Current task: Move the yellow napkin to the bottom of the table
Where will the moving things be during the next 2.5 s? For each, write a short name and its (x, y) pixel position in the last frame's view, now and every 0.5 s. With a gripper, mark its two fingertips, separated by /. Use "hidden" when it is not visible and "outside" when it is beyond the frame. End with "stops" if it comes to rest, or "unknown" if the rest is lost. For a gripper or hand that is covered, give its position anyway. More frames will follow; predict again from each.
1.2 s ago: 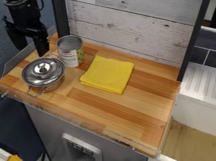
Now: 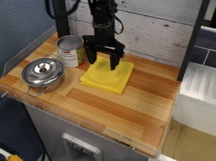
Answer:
yellow napkin: (108, 74) (104, 85) (99, 100) (96, 106) stops
black robot gripper: (92, 64)/(113, 70) (93, 77)/(113, 85) (87, 94)/(107, 105) (84, 91)/(105, 103) (86, 74)/(109, 85) (86, 74)/(109, 85)

